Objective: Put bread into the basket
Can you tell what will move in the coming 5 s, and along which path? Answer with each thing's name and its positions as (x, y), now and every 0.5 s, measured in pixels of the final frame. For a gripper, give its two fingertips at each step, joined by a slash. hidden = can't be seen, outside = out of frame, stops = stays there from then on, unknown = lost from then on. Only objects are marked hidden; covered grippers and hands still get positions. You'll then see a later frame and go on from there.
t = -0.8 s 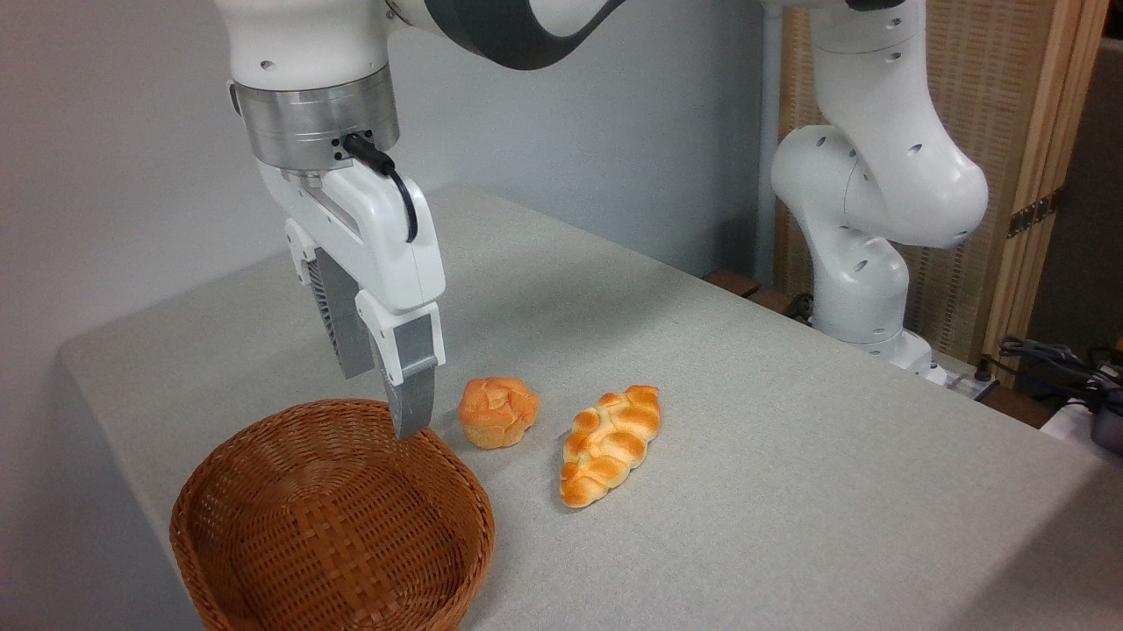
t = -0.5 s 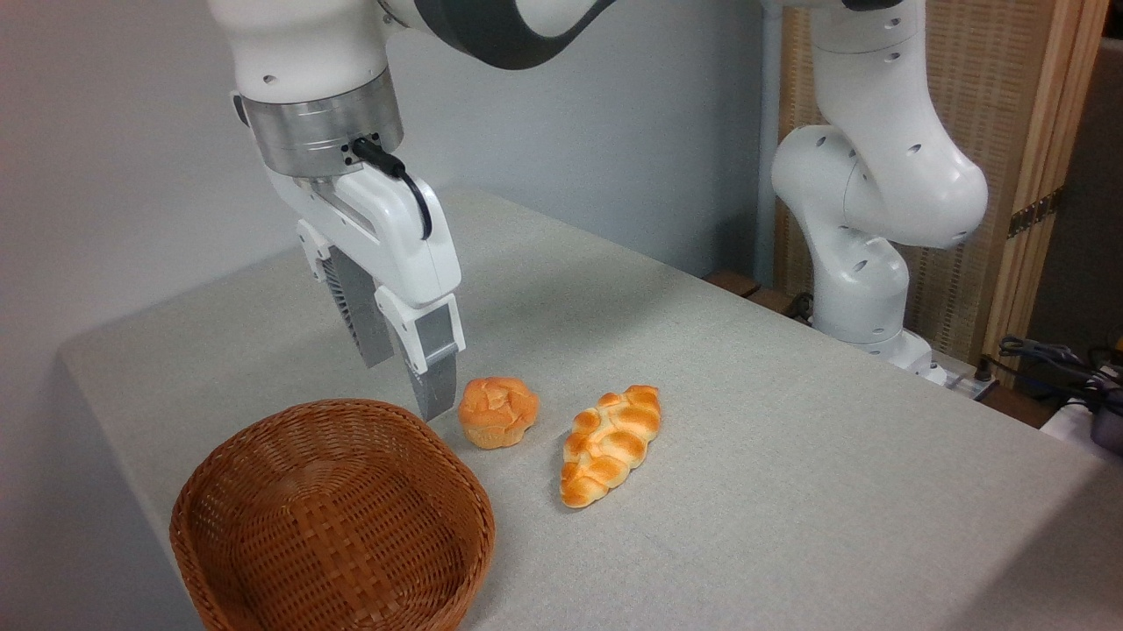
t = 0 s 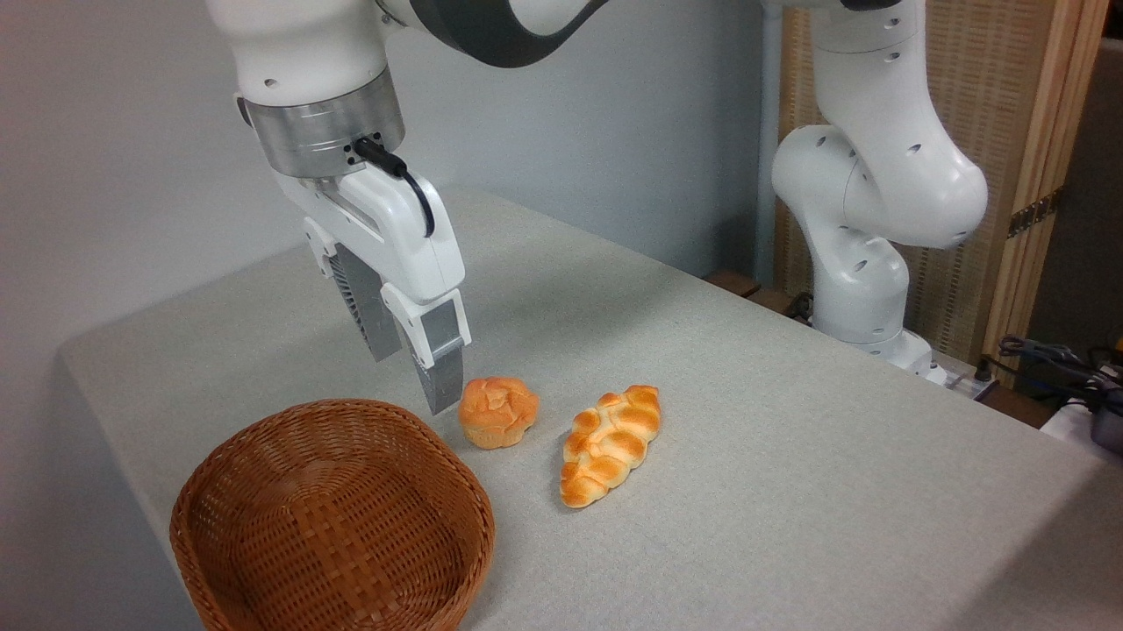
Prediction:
robot gripper: (446, 407)/(386, 354) (440, 403)/(383, 351) (435, 400)/(380, 348) (430, 396)/(377, 345) (408, 392)/(360, 342) (399, 377)/(352, 328) (394, 359)/(347, 312) (404, 365)/(353, 317) (429, 381)/(373, 332) (459, 370)/(402, 324) (484, 361)/(428, 317)

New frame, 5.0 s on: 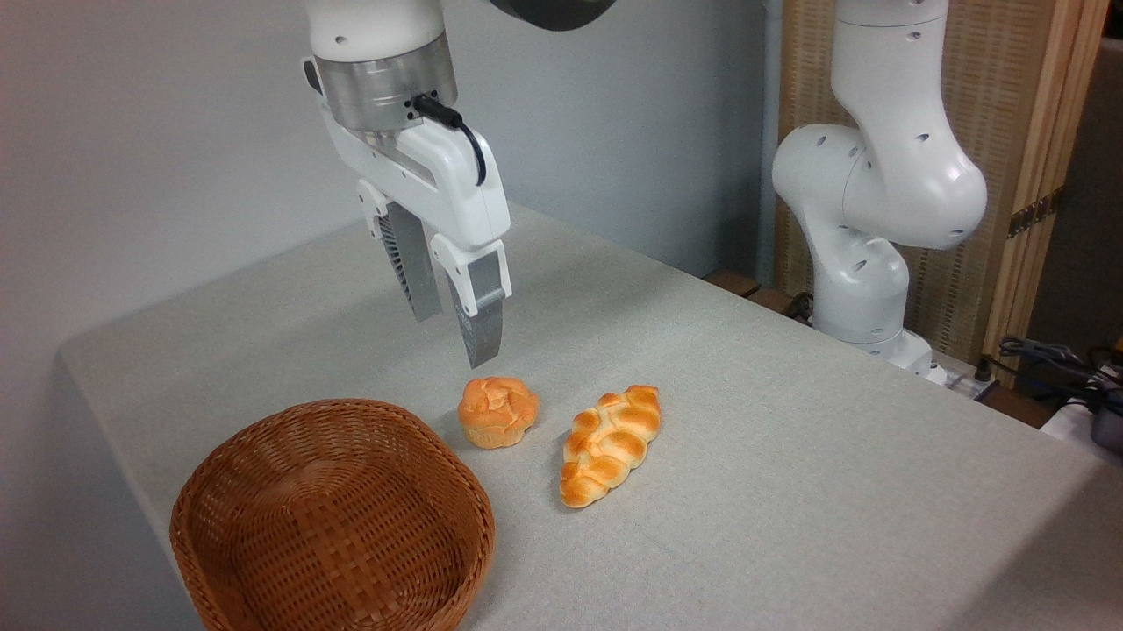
round muffin-shaped bread: (498, 412) (498, 412) (493, 404) (488, 396) (484, 390) (484, 388) (483, 387) (439, 351) (360, 368) (335, 432) (350, 492)
robot gripper: (484, 361)/(428, 317) (488, 408)/(440, 363) (497, 414)/(452, 369) (507, 419)/(463, 375) (511, 421)/(470, 377) (507, 417)/(469, 375) (499, 408)/(473, 378) (452, 368)/(430, 345) (372, 389)/(350, 361) (356, 409)/(327, 373) (385, 392)/(346, 350)

